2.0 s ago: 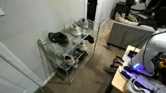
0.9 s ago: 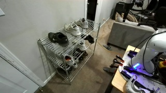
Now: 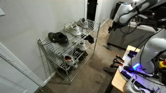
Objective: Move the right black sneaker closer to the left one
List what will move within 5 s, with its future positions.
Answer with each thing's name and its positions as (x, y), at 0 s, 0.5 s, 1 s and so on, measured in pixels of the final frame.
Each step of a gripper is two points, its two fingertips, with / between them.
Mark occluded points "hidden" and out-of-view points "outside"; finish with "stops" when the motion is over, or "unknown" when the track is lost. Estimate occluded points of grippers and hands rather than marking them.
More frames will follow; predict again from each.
gripper: (114, 31)/(109, 33) (111, 33)/(106, 35) (111, 34)/(105, 35) (110, 35)/(105, 36) (107, 42)/(101, 42) (101, 42)/(96, 39) (99, 44)/(95, 40) (97, 41)/(94, 38) (96, 40)/(93, 36) (96, 44)/(92, 41) (94, 42)/(91, 39)

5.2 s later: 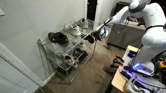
black sneaker: (88, 38) (88, 38) (90, 38) (91, 38) (93, 38) (96, 39) (99, 40) (102, 38) (106, 37) (106, 31) (104, 25)
gripper: (94, 40)/(91, 36) (94, 41)/(91, 37) (94, 43)/(91, 39) (94, 42)/(92, 40) (98, 41)/(98, 40) (102, 43)/(101, 42) (108, 43)/(107, 42) (115, 42)/(114, 42) (119, 38)/(118, 38) (118, 33)/(117, 33) (116, 27)/(115, 27)

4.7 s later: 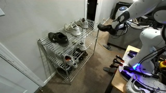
black sneaker: (106, 29) (103, 23) (99, 24) (94, 25) (95, 27) (95, 28) (94, 29) (83, 29) (73, 28) (69, 26) (67, 26)
gripper: (118, 31)/(117, 30) (114, 27)/(113, 26) (106, 28)/(105, 27) (104, 31)/(103, 31) (106, 34)/(105, 33) (106, 34)/(105, 34) (106, 35)/(105, 35) (97, 33)/(96, 33) (88, 31)/(87, 31) (80, 32)/(79, 31) (80, 32)/(79, 32)

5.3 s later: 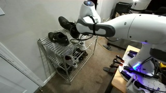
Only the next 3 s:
black sneaker: (69, 26) (67, 30) (66, 33) (66, 35) stops
gripper: (80, 34)/(79, 34) (78, 37)/(77, 37) (76, 38)/(75, 38) (76, 36)/(72, 35) (78, 34)/(70, 31) (80, 32)/(72, 29) (82, 32)/(74, 29)

